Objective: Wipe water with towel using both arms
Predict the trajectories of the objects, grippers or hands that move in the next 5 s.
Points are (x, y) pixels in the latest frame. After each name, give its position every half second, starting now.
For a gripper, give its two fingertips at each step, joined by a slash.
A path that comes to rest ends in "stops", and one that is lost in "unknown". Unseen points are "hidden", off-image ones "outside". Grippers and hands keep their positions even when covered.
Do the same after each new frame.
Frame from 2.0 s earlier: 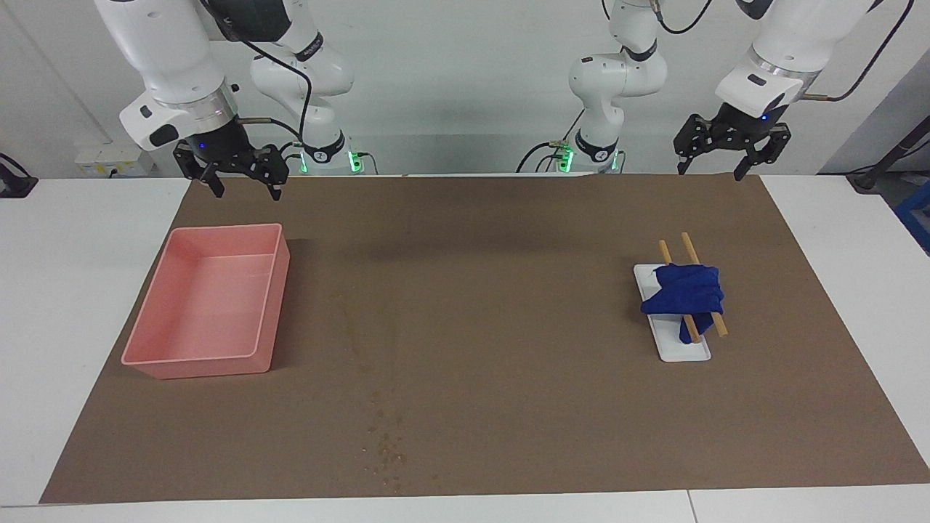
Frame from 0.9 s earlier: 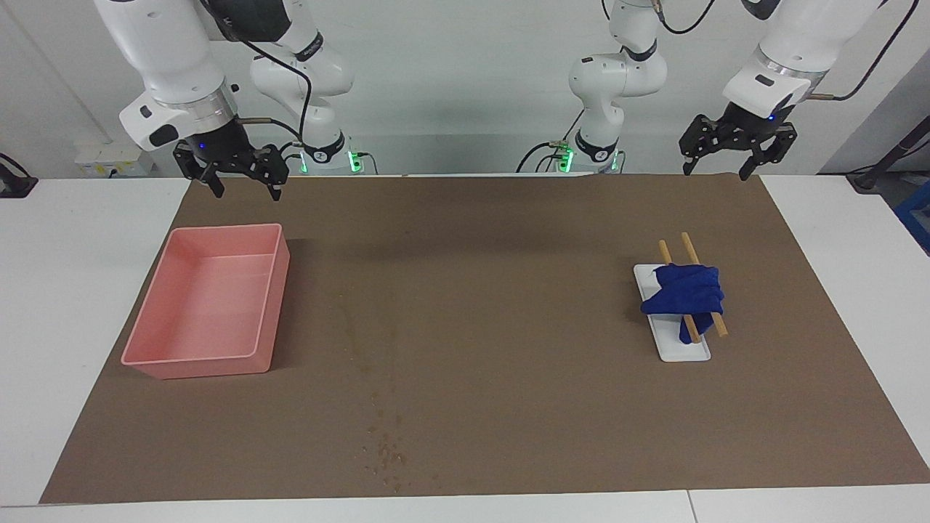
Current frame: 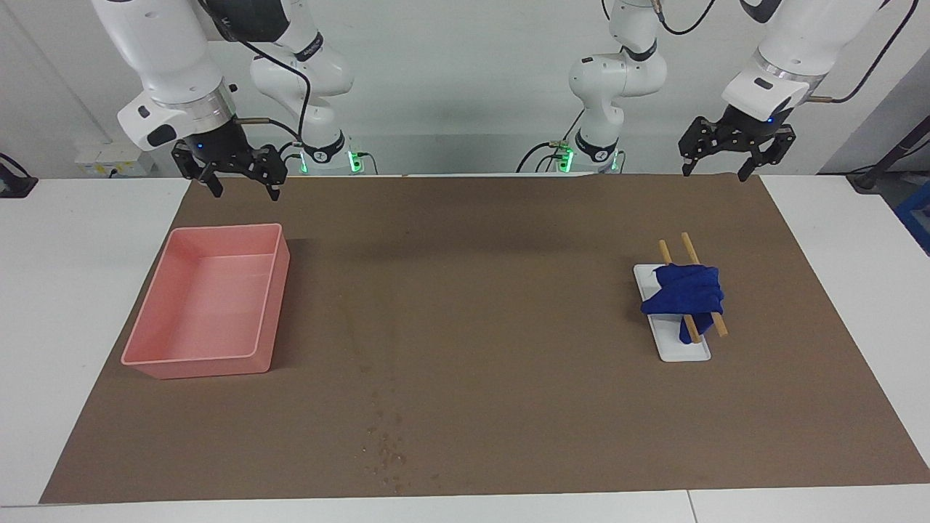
blue towel: (686, 296) (686, 296) (686, 296) (686, 296) (686, 296) (686, 296) (686, 296) (690, 294) (694, 281) (587, 265) (494, 261)
robot's left gripper: (689, 172)/(741, 177) (688, 174)/(740, 178) (717, 202)/(769, 205) (714, 273)/(758, 270) (688, 284)/(729, 281) (691, 288)/(731, 285) (699, 293)/(717, 292) (708, 290)/(717, 289) (705, 270)/(710, 268) (593, 257)/(595, 254) (516, 248)/(513, 243)
robot's right gripper: (221, 193)/(274, 196) (208, 190)/(260, 195) (207, 189)/(259, 194) (207, 189)/(260, 194) (207, 189)/(260, 194) (209, 189)/(262, 194) (210, 189)/(263, 194) (210, 189)/(263, 194) (210, 189)/(263, 194) (239, 186)/(287, 194) (332, 178)/(358, 199)

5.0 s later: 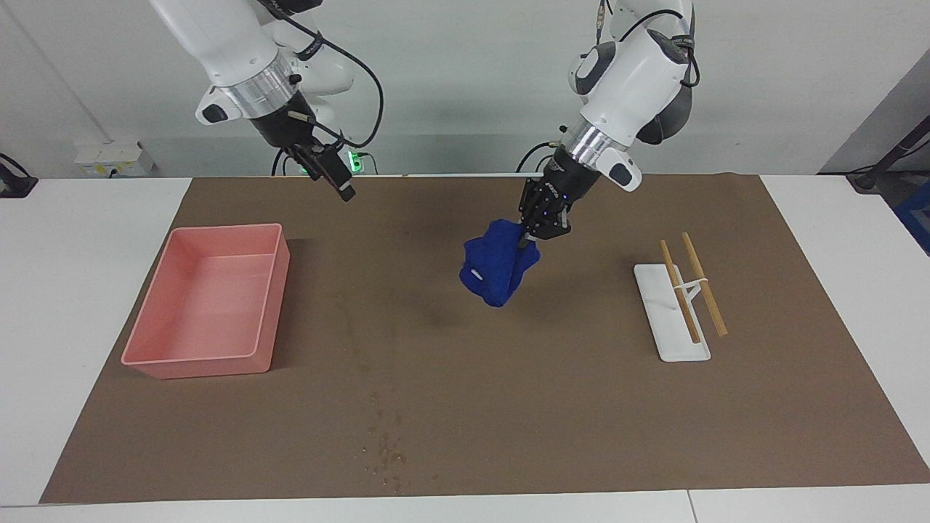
blue towel: (498, 261) (455, 253) (438, 243) (421, 233) (417, 234) (399, 251) (365, 312) (363, 369) (357, 363) (345, 326) (341, 277)
robot's left gripper: (519, 248)/(517, 243) (474, 235)/(471, 231) (453, 223)/(450, 219) (433, 209)/(430, 205) (430, 206)/(427, 202) (460, 223)/(441, 203) (517, 247)/(518, 227) (583, 253)/(619, 240) (669, 218)/(717, 216) (684, 196)/(734, 199) (686, 197)/(736, 200)
robot's right gripper: (322, 178)/(351, 197) (395, 194)/(412, 221) (408, 214)/(422, 240) (418, 215)/(433, 238) (418, 225)/(424, 231) (401, 239)/(408, 242) (362, 301)/(370, 303) (367, 379)/(376, 379) (356, 356)/(364, 358) (341, 316)/(350, 317) (339, 274)/(347, 275)

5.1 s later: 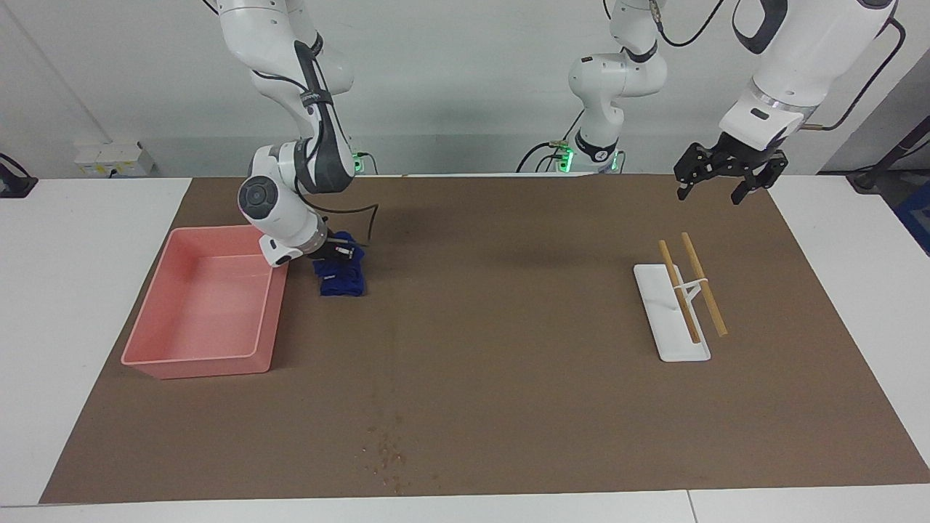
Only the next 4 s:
blue towel: (340, 267) (328, 240) (278, 212) (213, 249) (218, 274) (227, 276) stops
robot's right gripper: (338, 262)/(346, 264) (327, 230)/(335, 232) (277, 204)/(285, 207) (212, 241)/(221, 242) (217, 270)/(225, 271) (204, 257)/(235, 263) (171, 218)/(219, 224) (204, 179)/(257, 187) (210, 176)/(263, 184)

